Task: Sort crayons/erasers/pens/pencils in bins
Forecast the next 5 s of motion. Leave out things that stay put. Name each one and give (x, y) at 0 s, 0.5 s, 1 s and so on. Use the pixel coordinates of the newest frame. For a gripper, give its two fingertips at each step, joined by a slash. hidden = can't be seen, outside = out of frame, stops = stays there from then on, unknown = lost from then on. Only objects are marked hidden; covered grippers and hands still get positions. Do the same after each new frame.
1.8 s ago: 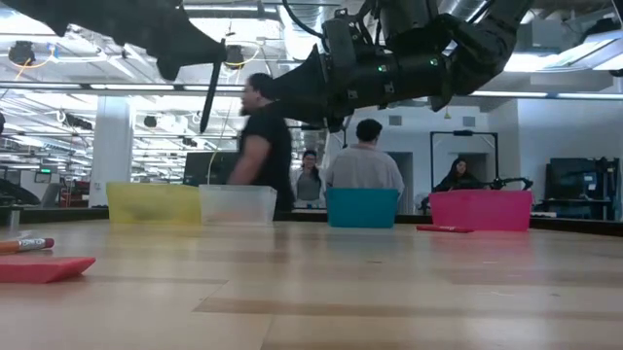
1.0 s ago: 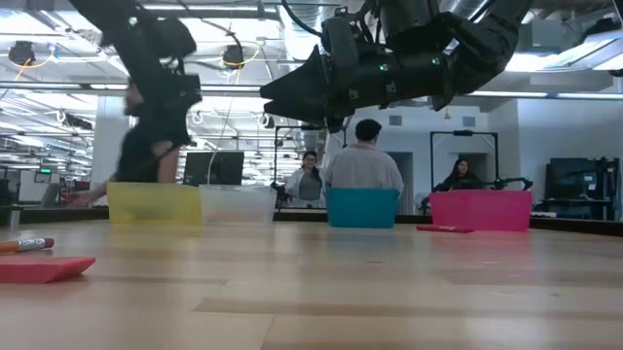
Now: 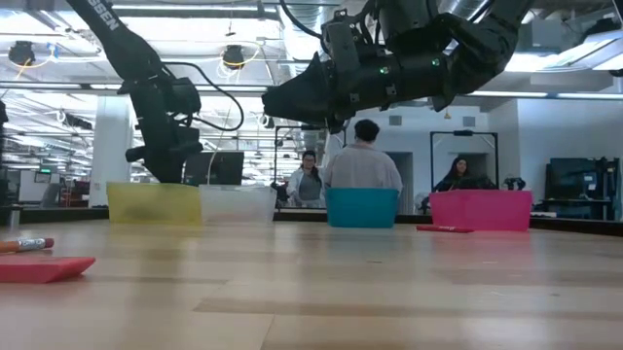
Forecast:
robot's left gripper: (172, 192)/(176, 192) (177, 146)/(181, 147) (204, 90)/(205, 90) (200, 97)/(200, 97) (197, 103)/(197, 102) (194, 115)/(194, 115) (193, 118)/(193, 118) (192, 117)/(192, 117) (191, 120)/(191, 120) (189, 126)/(189, 126) (187, 129)/(187, 129)
robot's right gripper: (264, 99)/(268, 108) (265, 104)/(267, 109) (269, 110)/(269, 110) (270, 110)/(270, 111) (287, 101)/(288, 101) (301, 58)/(302, 59) (529, 149)/(529, 150) outside outside outside outside

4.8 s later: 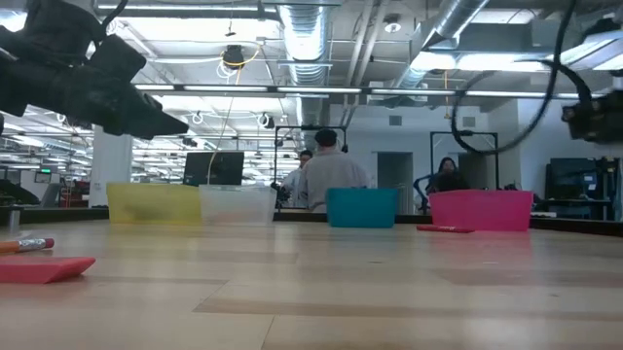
robot's left gripper: (187, 129)/(187, 128) (187, 128)/(187, 127) (191, 116)/(191, 116) (193, 119)/(192, 119) (192, 122)/(191, 122) (190, 126)/(190, 126) (189, 130)/(189, 130) (186, 137)/(186, 137) (167, 146)/(167, 145) (144, 153)/(143, 152) (42, 184)/(41, 184)
robot's right gripper: outside (558, 189)/(564, 193) (359, 112)/(362, 118) (350, 163)/(353, 165) (346, 201)/(350, 201) (346, 205)/(352, 206) (350, 185)/(356, 185) (353, 145)/(354, 146) (355, 141)/(355, 141) (336, 159)/(336, 159) (332, 149)/(332, 149)

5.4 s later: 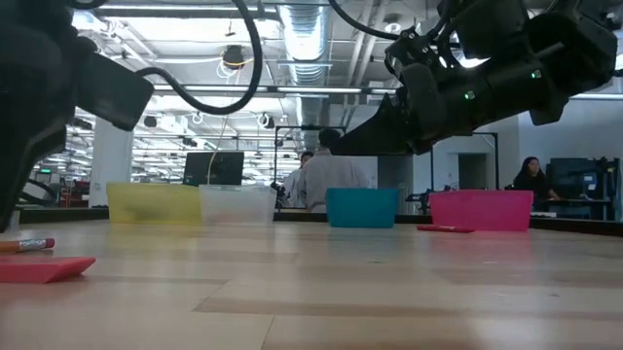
orange pencil: (24, 245) (24, 245) (21, 245) (33, 213) (94, 138) (195, 122) (233, 148) (237, 182) (232, 201) (228, 213) (228, 213)
robot's left gripper: outside outside outside (47, 210)/(47, 210) (167, 122)/(168, 120) (244, 95)/(245, 95) (267, 120)/(268, 120) (267, 169)/(268, 169) (263, 175)/(264, 175) (260, 176)/(265, 176) (281, 143)/(281, 143)
robot's right gripper: (332, 149)/(333, 149) (334, 147)/(334, 148) (334, 146)/(334, 146) (334, 146)/(334, 146) (334, 147)/(334, 147) (336, 151)/(336, 151) (337, 155)/(337, 155) (340, 158)/(341, 159) (340, 158)/(340, 158) (340, 158)/(340, 158) (342, 164)/(342, 164)

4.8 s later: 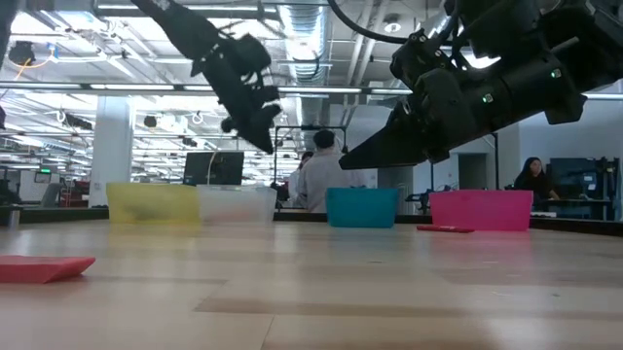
red crayon: (445, 228) (445, 228) (445, 228) (445, 228) (445, 228) (445, 228) (443, 228) (442, 228) (444, 225) (458, 196) hidden
robot's left gripper: (268, 154)/(270, 154) (283, 120)/(283, 120) (259, 112)/(259, 112) (256, 109)/(256, 109) (256, 112)/(256, 112) stops
robot's right gripper: (342, 163)/(342, 163) (340, 162)/(340, 162) (370, 137)/(370, 137) (465, 165)/(467, 166) (455, 211)/(465, 210) (449, 234)/(457, 231) (452, 237)/(455, 236) (449, 231)/(451, 231) (450, 229)/(452, 229) (451, 199)/(452, 199) (485, 169)/(487, 169)

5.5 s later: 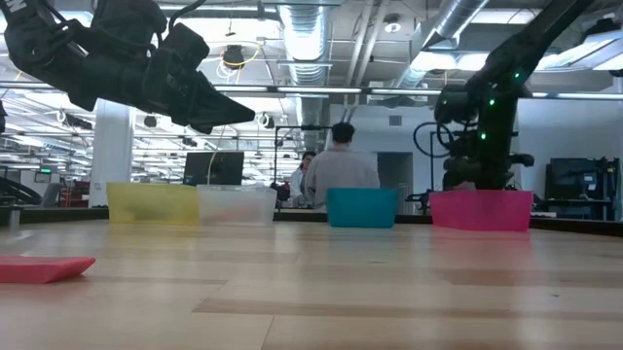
pink eraser: (41, 269) (41, 269) (41, 269) (41, 269) (41, 269) (38, 271) (32, 275) (66, 268) (127, 253) (188, 239) (212, 233)
robot's left gripper: (254, 116)/(254, 116) (248, 131)/(248, 131) (224, 142)/(224, 142) (165, 125)/(165, 125) (60, 165)/(25, 161) (55, 260)/outside (5, 314)/outside (102, 181)/(95, 184) (193, 113)/(193, 113) (163, 213)/(163, 213) (210, 210)/(218, 211)
robot's right gripper: (480, 204)/(482, 203) (475, 211)/(484, 209) (423, 145)/(424, 146) (372, 106)/(372, 107) (333, 127)/(333, 128) (338, 115)/(338, 115) (340, 110)/(340, 110) (338, 112)/(338, 112) (304, 95)/(308, 102) (301, 121)/(313, 134) (304, 131)/(314, 139)

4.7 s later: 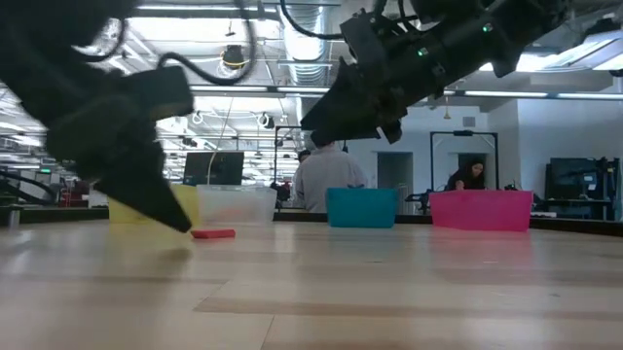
pink eraser: (212, 233) (212, 233) (213, 233) (208, 233) (214, 212) (232, 198) (236, 210) (236, 228) (237, 231) (248, 232) (264, 232)
robot's left gripper: (185, 229)/(185, 229) (208, 216)/(224, 216) (208, 243)/(220, 248) (214, 237)/(215, 239) (220, 203)/(221, 204) (242, 185)/(243, 186) (241, 185)/(242, 186) (213, 200)/(213, 200) (192, 221)/(192, 221) (233, 233)/(233, 233) (275, 202)/(275, 202)
robot's right gripper: (303, 125)/(314, 137) (307, 138)/(316, 143) (307, 144)/(316, 149) (310, 148)/(318, 153) (312, 154)/(321, 160) (272, 181)/(282, 199) (240, 173)/(247, 195) (249, 207)/(257, 221) (253, 206)/(260, 209) (280, 194)/(281, 195) (325, 205)/(325, 205)

